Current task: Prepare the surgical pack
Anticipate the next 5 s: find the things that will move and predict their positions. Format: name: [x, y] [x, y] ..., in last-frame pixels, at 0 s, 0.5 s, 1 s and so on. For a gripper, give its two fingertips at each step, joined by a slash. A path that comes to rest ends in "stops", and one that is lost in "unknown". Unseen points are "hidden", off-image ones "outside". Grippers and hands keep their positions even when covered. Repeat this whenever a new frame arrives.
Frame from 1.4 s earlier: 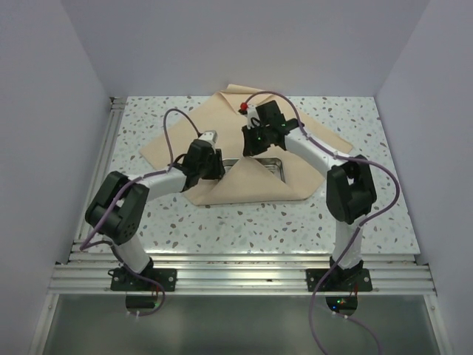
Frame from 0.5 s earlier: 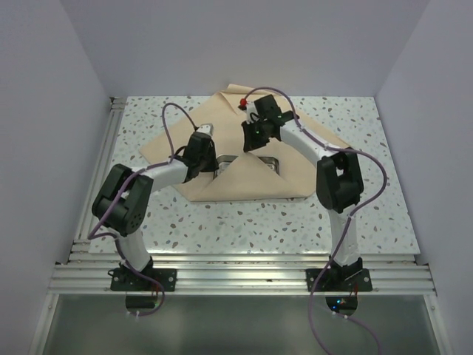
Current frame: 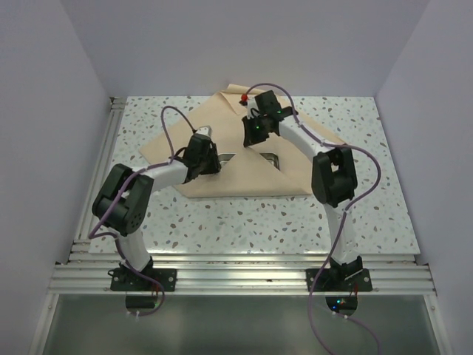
beige wrapping cloth: [245, 148] [244, 147] [244, 146] [244, 146] [244, 146] [244, 146] [244, 146] [248, 145] [257, 143] [265, 141] [269, 141]
robot's left gripper: [212, 167]/[220, 166] [191, 157]/[203, 154] [163, 162]/[175, 157] [146, 158]/[157, 151] [139, 161]/[149, 153] [141, 157]/[147, 151] [141, 152]/[141, 152] [157, 130]/[157, 130] [204, 123]/[204, 123] [250, 116]/[250, 116] [271, 121]/[271, 121]

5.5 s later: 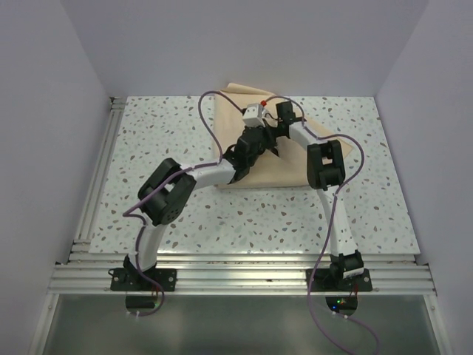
beige wrapping cloth: [270, 141] [270, 142] [270, 142] [270, 142] [270, 142] [270, 142] [270, 142] [270, 143] [270, 146] [265, 153] [260, 157]
steel instrument tray: [248, 165] [250, 165] hidden hidden hidden [250, 166] [250, 166] [251, 167] [250, 171] [243, 181] [238, 187]
robot's left gripper: [277, 129]/[277, 129] [283, 139]/[283, 139] [288, 147]/[292, 147] [274, 129]/[285, 131] [202, 158]/[210, 156] [207, 170]/[216, 167] [210, 173]/[218, 170] [221, 171]/[226, 170] [220, 170]/[220, 170] [210, 182]/[210, 182] [206, 187]/[206, 187]
robot's right gripper: [243, 148]/[243, 148] [245, 146]/[245, 146] [245, 145]/[245, 145] [245, 145]/[245, 145] [245, 145]/[245, 145] [245, 145]/[245, 145] [246, 145]/[246, 145] [246, 145]/[246, 145] [247, 145]/[249, 147] [278, 132]/[282, 138] [267, 158]/[274, 164]

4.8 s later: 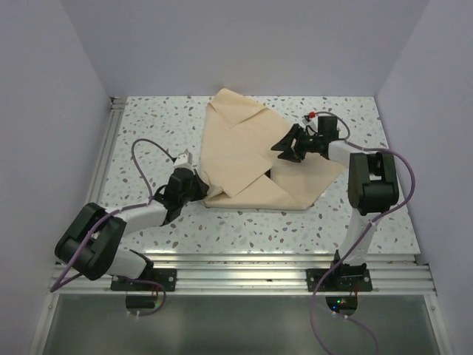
robot's left gripper: [207, 186]/[207, 186] [205, 188]/[206, 187] [201, 186]/[207, 185] [199, 188]/[207, 187] [198, 190]/[208, 189] [200, 191]/[209, 190] [201, 192]/[211, 191] [199, 192]/[212, 190] [203, 190]/[210, 189] [203, 190]/[203, 190] [199, 193]/[200, 193]
robot's right gripper: [272, 149]/[277, 156] [265, 166]/[268, 168] [266, 158]/[268, 160] [272, 154]/[272, 154] [274, 149]/[274, 149] [272, 159]/[279, 164] [266, 163]/[269, 165] [267, 152]/[267, 152] [268, 155]/[268, 155] [275, 152]/[281, 156] [317, 153]/[326, 159]

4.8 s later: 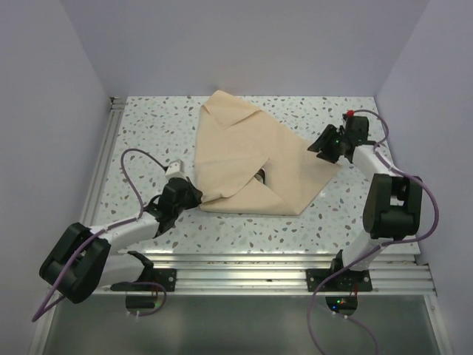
beige wrapping cloth: [253, 160] [252, 161] [251, 162] [246, 161] [242, 160] [235, 159] [230, 157] stops
robot's left gripper: [199, 193]/[199, 193] [197, 195]/[198, 194] [197, 195]/[198, 194] [197, 195]/[198, 195] [196, 195]/[197, 195] [196, 195]/[197, 194] [196, 193]/[198, 193] [196, 192]/[198, 192] [191, 193]/[199, 192] [188, 191]/[197, 190] [196, 194]/[205, 195]
robot's right gripper: [308, 149]/[316, 155] [330, 161]/[339, 166] [329, 166]/[338, 170] [329, 162]/[329, 162] [312, 149]/[312, 149] [248, 138]/[248, 138] [203, 156]/[203, 156] [199, 164]/[199, 164] [186, 162]/[191, 162] [206, 153]/[216, 153] [225, 169]/[237, 165]

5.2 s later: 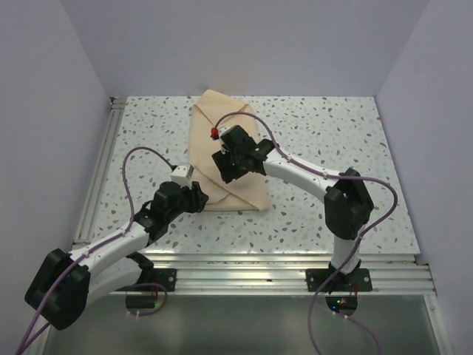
robot's left gripper: [197, 195]/[207, 196] [202, 198]/[207, 200] [205, 200]/[207, 200] [204, 201]/[206, 201] [205, 201]/[206, 201] [205, 201]/[206, 201] [205, 201]/[206, 201] [193, 182]/[207, 182] [182, 173]/[198, 169] [191, 172]/[199, 170] [197, 172]/[198, 171]
robot's right gripper: [223, 179]/[234, 172] [218, 189]/[228, 181] [217, 182]/[223, 176] [213, 186]/[222, 178] [211, 182]/[216, 176] [212, 175]/[212, 175] [204, 176]/[209, 172] [221, 157]/[233, 152] [257, 172]/[269, 170] [254, 178]/[265, 176] [258, 188]/[264, 187]

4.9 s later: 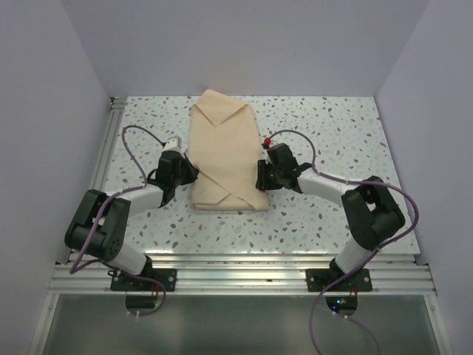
beige wrapping cloth: [227, 154] [229, 165] [234, 175] stops
robot's left gripper: [196, 171]/[197, 171] [199, 183]/[200, 183] [200, 193]/[204, 193] [185, 182]/[198, 179] [192, 153]/[199, 150] [200, 133]/[204, 132] [200, 137]/[204, 135] [201, 132]/[207, 130] [196, 138]/[204, 135] [204, 142]/[207, 141] [205, 138]/[207, 137]
robot's right gripper: [257, 186]/[263, 185] [258, 206]/[264, 205] [260, 218]/[270, 216] [253, 196]/[268, 194] [251, 152]/[252, 152] [252, 139]/[252, 139] [245, 124]/[245, 124] [246, 93]/[246, 93] [264, 108]/[266, 110] [260, 131]/[260, 131] [258, 136]/[258, 136]

